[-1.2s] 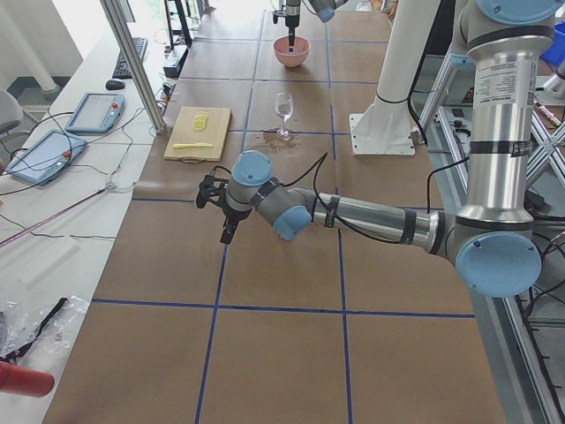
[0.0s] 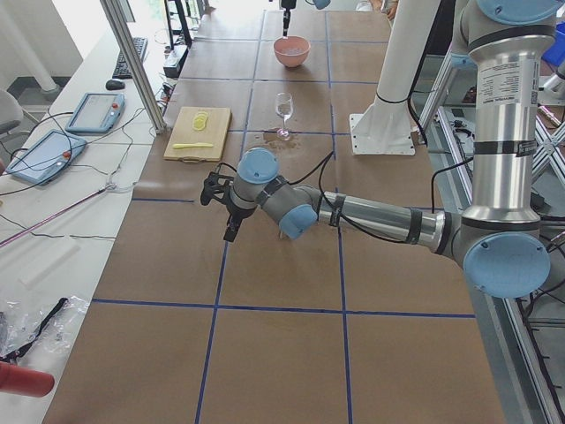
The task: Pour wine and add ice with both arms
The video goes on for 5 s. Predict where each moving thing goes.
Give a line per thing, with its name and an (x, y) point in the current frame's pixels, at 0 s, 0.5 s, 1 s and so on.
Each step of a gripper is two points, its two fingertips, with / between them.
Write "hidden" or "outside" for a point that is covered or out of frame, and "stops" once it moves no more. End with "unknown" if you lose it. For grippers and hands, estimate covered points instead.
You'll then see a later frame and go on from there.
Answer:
clear ice cube: (285, 37) (281, 52) (277, 67) (277, 78) (281, 86) (284, 102) (284, 111) stops
robot's left gripper: (228, 236)/(237, 210) (228, 236)/(237, 210) (228, 235)/(237, 209) (228, 234)/(237, 208) (227, 233)/(237, 208) (227, 233)/(237, 207) (227, 233)/(237, 207) (227, 236)/(236, 210) (220, 239)/(230, 214) (219, 264)/(233, 239) (227, 278)/(237, 249)
robot's right gripper: (284, 40)/(284, 39) (268, 38)/(269, 37) (269, 65)/(271, 65) (276, 87)/(277, 87) (279, 91)/(281, 91) (281, 93)/(283, 93) (279, 90)/(285, 89) (266, 68)/(271, 65) (253, 43)/(255, 36) (251, 25)/(250, 17) (257, 18)/(254, 11)

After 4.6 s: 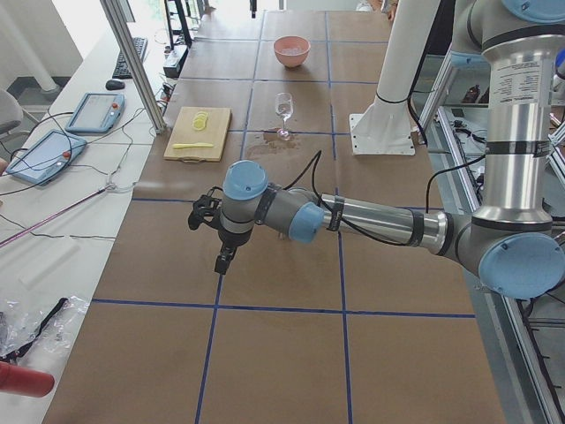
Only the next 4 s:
robot's left gripper: (223, 270)/(236, 243) (228, 280)/(237, 251) (229, 288)/(239, 259) (227, 294)/(237, 265) (222, 290)/(232, 261) (236, 301)/(245, 271) (241, 301)/(249, 271) (239, 298)/(248, 268) (238, 287)/(247, 258)
robot's right gripper: (253, 22)/(251, 15) (256, 17)/(253, 9) (257, 16)/(254, 8) (261, 19)/(258, 12) (262, 23)/(258, 15) (273, 18)/(268, 10) (280, 17)/(275, 9) stops

